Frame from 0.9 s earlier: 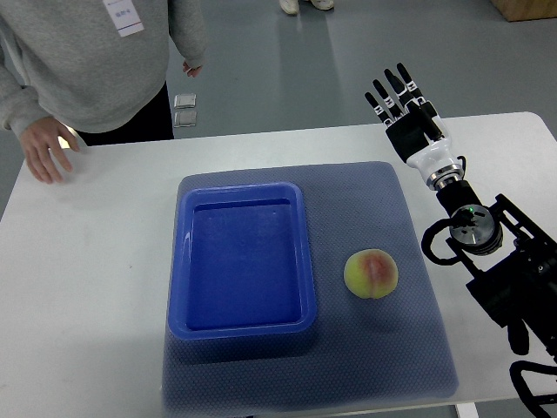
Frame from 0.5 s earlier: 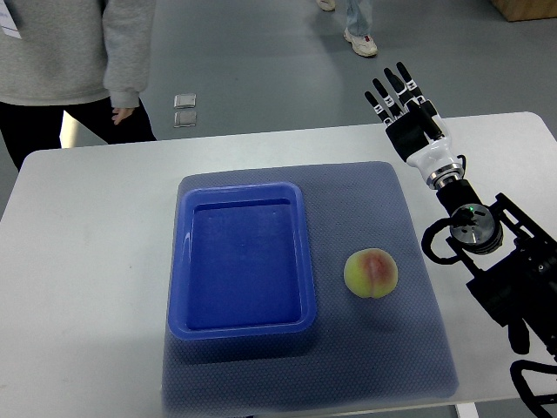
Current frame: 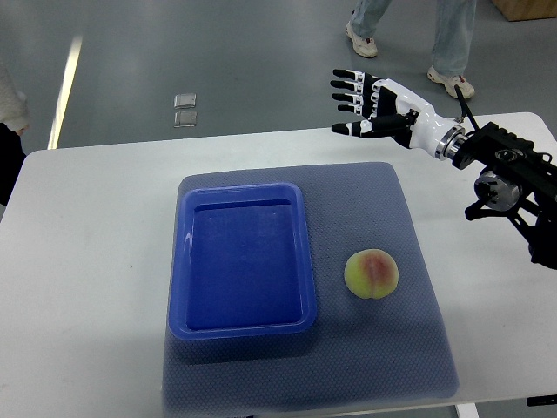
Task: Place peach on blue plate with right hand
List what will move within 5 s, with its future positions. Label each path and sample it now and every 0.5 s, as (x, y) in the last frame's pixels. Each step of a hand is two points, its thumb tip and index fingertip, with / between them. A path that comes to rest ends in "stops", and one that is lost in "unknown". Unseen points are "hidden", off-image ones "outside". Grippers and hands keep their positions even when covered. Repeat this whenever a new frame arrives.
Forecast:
yellow-red peach: (371, 273) (371, 273) (371, 273) (371, 273) (371, 273) (370, 273) (365, 210) (359, 130) (299, 161) (231, 238) (233, 251)
black and white robot hand: (333, 129)/(334, 72) (410, 172)/(358, 125) (403, 210)/(353, 163) (397, 249)/(349, 201) (390, 288)/(345, 239) (375, 299)/(335, 249) (365, 238)/(327, 192) (356, 159)/(320, 119) (295, 187)/(264, 155) (228, 261)/(201, 235) (238, 247)/(214, 214)

